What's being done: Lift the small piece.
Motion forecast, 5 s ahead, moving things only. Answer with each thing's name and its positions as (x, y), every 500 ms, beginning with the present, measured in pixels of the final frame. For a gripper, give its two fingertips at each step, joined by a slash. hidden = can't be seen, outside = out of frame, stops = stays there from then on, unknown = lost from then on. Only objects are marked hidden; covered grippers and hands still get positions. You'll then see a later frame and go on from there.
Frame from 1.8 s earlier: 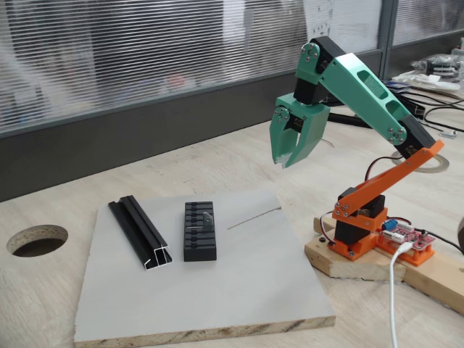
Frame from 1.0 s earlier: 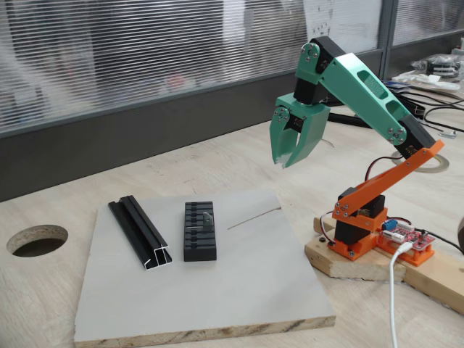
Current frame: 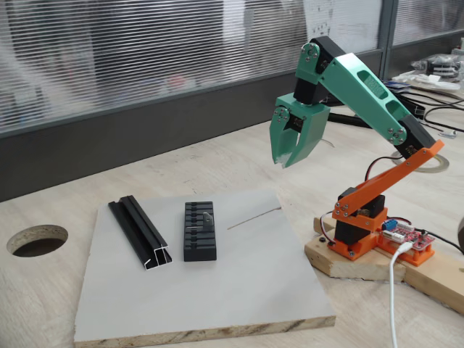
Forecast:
gripper: (282, 168)/(288, 172) (281, 177)/(287, 180) (247, 185)/(253, 187) (201, 192)/(210, 192) (202, 193)/(208, 190) (198, 203)/(202, 199) (198, 203)/(202, 199) (211, 218)/(214, 214) (211, 219)/(213, 215) (211, 219)/(216, 208) (211, 218)/(219, 200)

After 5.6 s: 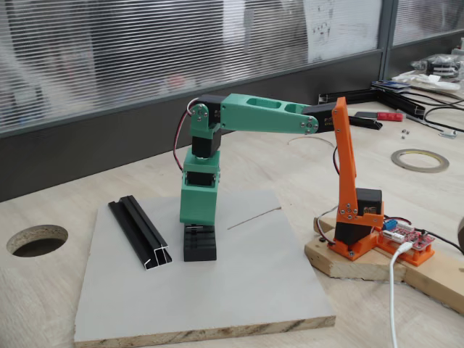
gripper: (200, 227)/(210, 208) (200, 227)/(210, 208) (211, 237)/(220, 217) (199, 236)/(209, 216) (202, 236)/(206, 216) (212, 237)/(216, 218) (204, 237)/(208, 217) (204, 237)/(208, 217) (204, 238)/(206, 227) stops

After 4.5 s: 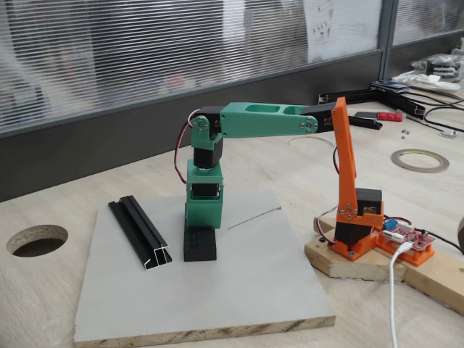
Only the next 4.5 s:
small metal bracket: hidden hidden hidden hidden (204, 216) (209, 204) (210, 188) (217, 184) stops
gripper: (204, 238)/(206, 228) (204, 238)/(206, 228) (204, 238)/(206, 228) (203, 237)/(204, 237) (203, 236)/(203, 235) (212, 217)/(212, 216) (210, 203)/(210, 202) (221, 196)/(221, 196) stops

